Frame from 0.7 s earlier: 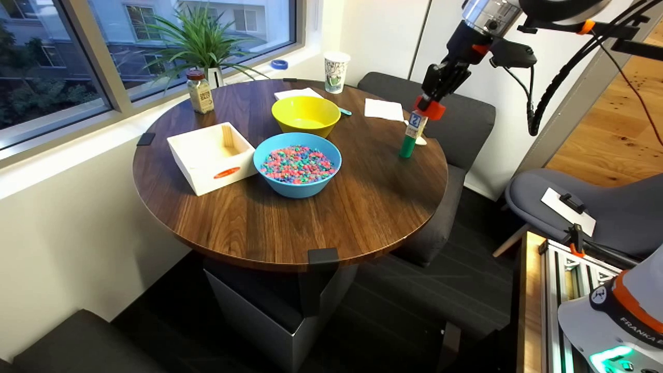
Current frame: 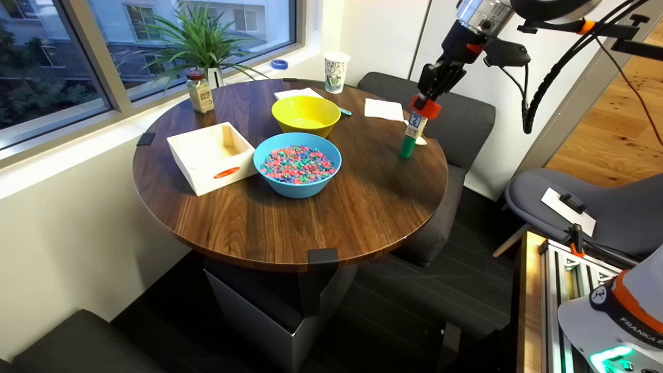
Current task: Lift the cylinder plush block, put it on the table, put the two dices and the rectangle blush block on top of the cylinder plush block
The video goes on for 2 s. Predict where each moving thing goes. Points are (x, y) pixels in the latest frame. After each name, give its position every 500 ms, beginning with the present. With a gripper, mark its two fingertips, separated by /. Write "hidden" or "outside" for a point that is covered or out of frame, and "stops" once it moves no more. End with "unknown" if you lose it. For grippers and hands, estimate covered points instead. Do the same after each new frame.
gripper: (425, 107)/(418, 108) (423, 106)/(415, 108) (427, 104)/(412, 107) (429, 97)/(409, 101) (440, 73)/(414, 74)

